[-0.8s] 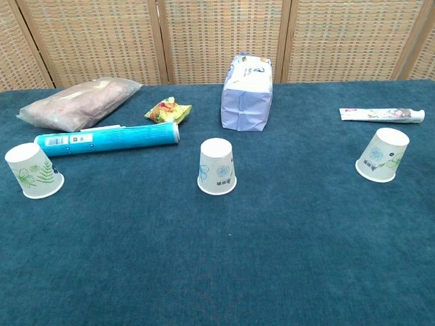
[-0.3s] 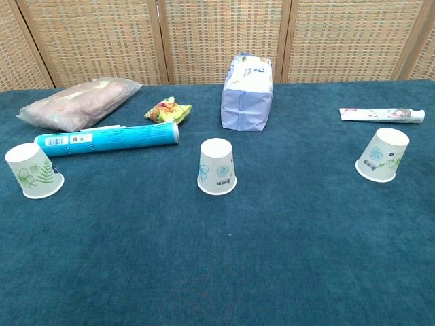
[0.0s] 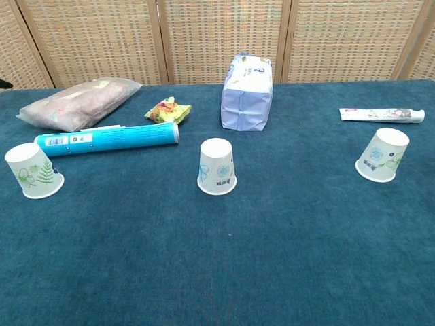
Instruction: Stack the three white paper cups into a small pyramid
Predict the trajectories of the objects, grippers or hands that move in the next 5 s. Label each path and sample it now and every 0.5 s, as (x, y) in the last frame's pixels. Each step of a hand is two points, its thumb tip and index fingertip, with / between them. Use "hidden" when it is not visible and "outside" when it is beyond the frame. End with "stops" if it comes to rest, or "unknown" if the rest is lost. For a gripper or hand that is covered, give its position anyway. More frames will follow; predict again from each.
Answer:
white paper cup with fern print: (35, 170) (35, 170) (37, 166) (104, 157) (153, 156) (169, 164) (173, 165) stops
white paper cup with flower print: (383, 156) (383, 156) (383, 156) (383, 156) (383, 156) (383, 156) (383, 156) (383, 156) (383, 156) (383, 156) (363, 124)
left robot hand: (0, 153)/(13, 86) (22, 170)/(37, 137) (29, 170)/(38, 140) (96, 160)/(106, 130) (145, 158)/(156, 128) (159, 167)/(177, 121) (93, 137)/(114, 65) outside outside outside outside
right robot hand: outside outside outside outside outside outside outside (434, 136)/(400, 73) (408, 152)/(377, 101) (391, 161)/(368, 128) (369, 128)/(349, 99)

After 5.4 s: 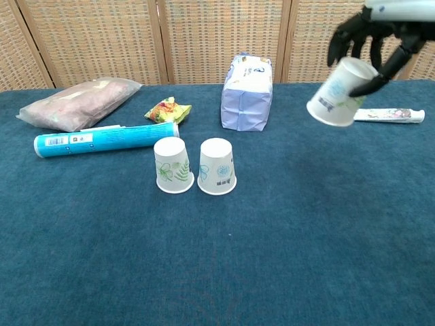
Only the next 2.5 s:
white paper cup with flower print: (342, 92) (247, 80) (207, 110) (198, 122) (193, 128) (193, 128)
right robot hand: (349, 95)/(330, 66) (251, 82)/(230, 53) (206, 115)/(186, 88) (195, 127)/(169, 92) (194, 135)/(150, 76) (252, 80)/(202, 10)

